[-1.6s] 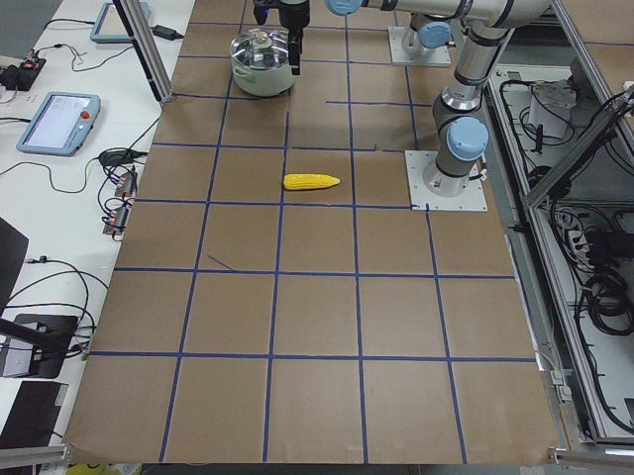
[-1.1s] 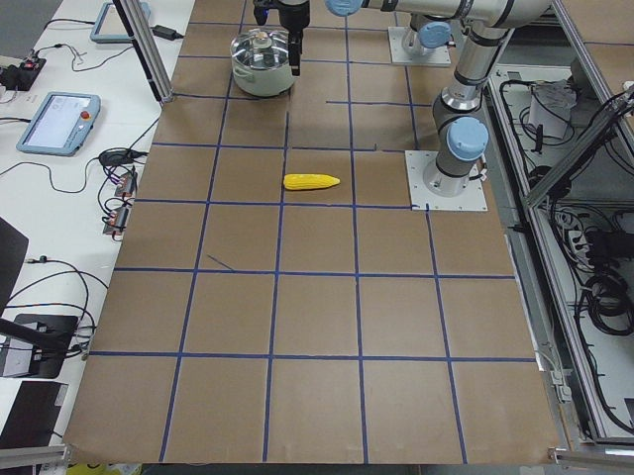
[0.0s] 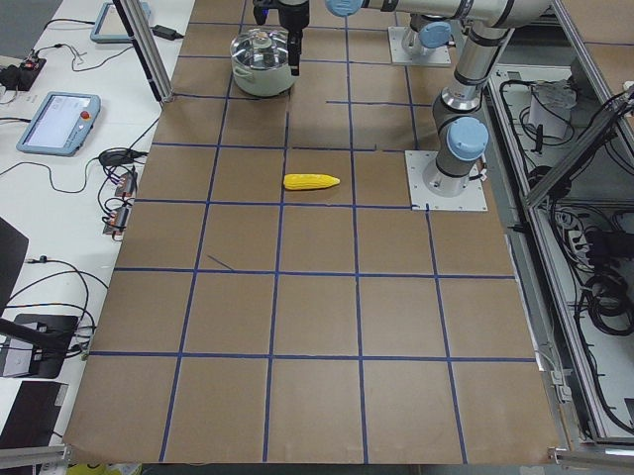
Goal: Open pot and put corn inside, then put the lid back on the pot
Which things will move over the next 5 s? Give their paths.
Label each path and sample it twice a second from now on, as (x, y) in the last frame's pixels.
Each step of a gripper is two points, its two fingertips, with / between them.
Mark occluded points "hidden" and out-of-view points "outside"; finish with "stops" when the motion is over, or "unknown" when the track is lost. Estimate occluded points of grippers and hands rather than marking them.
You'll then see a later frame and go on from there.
glass pot lid: (261, 48) (261, 48) (261, 48) (261, 48) (261, 48) (261, 48) (260, 44) (260, 39) (266, 15) (274, 2) (283, 1)
robot's left gripper: (296, 75)/(298, 55) (296, 74)/(298, 54) (296, 74)/(298, 54) (296, 74)/(298, 55) (296, 75)/(298, 55) (296, 75)/(298, 55) (296, 75)/(298, 55) (296, 75)/(298, 55) (298, 78)/(301, 59) (299, 111)/(302, 91) (300, 155)/(304, 134)
robot's right gripper: outside (286, 2)/outside (276, 6)/outside (269, 25)/(269, 11) (262, 40)/(263, 26) (260, 44)/(260, 29) (261, 43)/(261, 34) (261, 34)/(261, 27) (266, 8)/outside outside outside

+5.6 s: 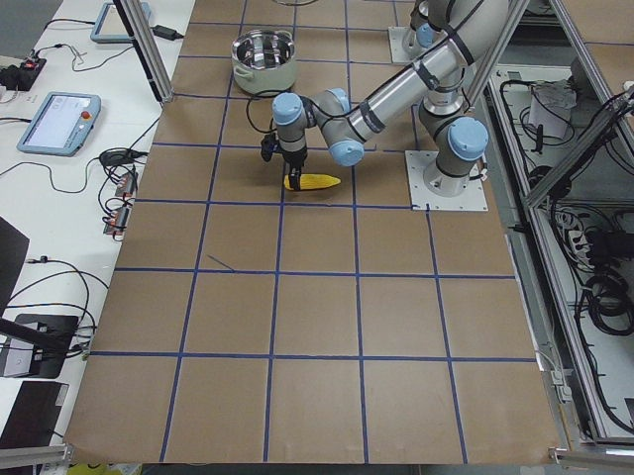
yellow corn cob: (310, 182) (310, 170) (309, 157) (301, 124) (286, 72) (278, 62) (271, 55) (263, 49) (263, 55) (263, 61) (263, 61)
robot's left gripper: (296, 190)/(300, 169) (297, 190)/(299, 173) (300, 176)/(300, 168) (290, 129)/(290, 123) (276, 79)/(275, 73) (259, 52)/(259, 46) (248, 48)/(249, 43) (251, 55)/(253, 44) (249, 56)/(253, 38) (250, 70)/(255, 52) (273, 79)/(276, 60)
robot's right gripper: outside outside outside outside outside outside outside outside outside outside (268, 18)/(268, 11)

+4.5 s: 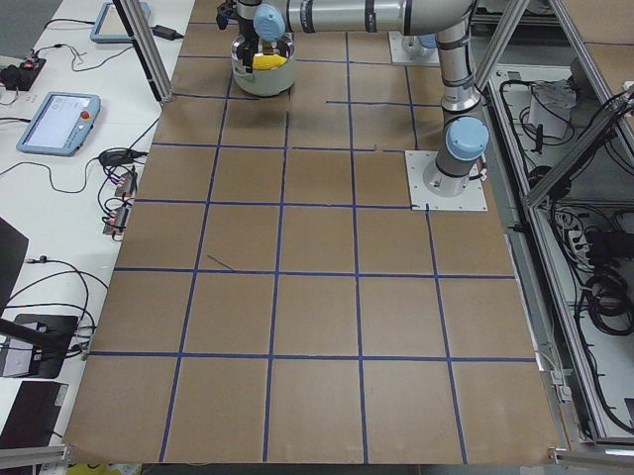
glass pot lid: hidden hidden (263, 36) (261, 41) (258, 46) stops
robot's left gripper: (250, 71)/(255, 53) (273, 79)/(276, 60) (276, 68)/(279, 48) (282, 74)/(284, 55) (291, 78)/(292, 59) stops
robot's right gripper: outside (268, 19)/(267, 11) (262, 31)/(260, 23) (260, 38)/(259, 31) (261, 44)/(259, 37) (261, 43)/(258, 36) (260, 42)/(258, 35) (261, 42)/(259, 35) (262, 42)/(258, 31) (259, 40)/(254, 26) (256, 36)/(251, 22)

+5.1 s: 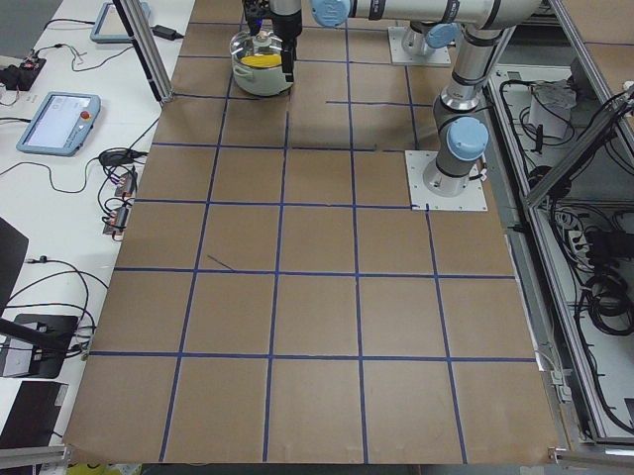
robot's right gripper: (256, 36)/(251, 22) (258, 37)/(254, 22) (258, 35)/(254, 20) (252, 31)/(248, 16) (254, 34)/(250, 19) (254, 36)/(250, 22) (253, 38)/(249, 23) (257, 41)/(253, 27) (252, 38)/(248, 23) (254, 20)/(250, 5) outside

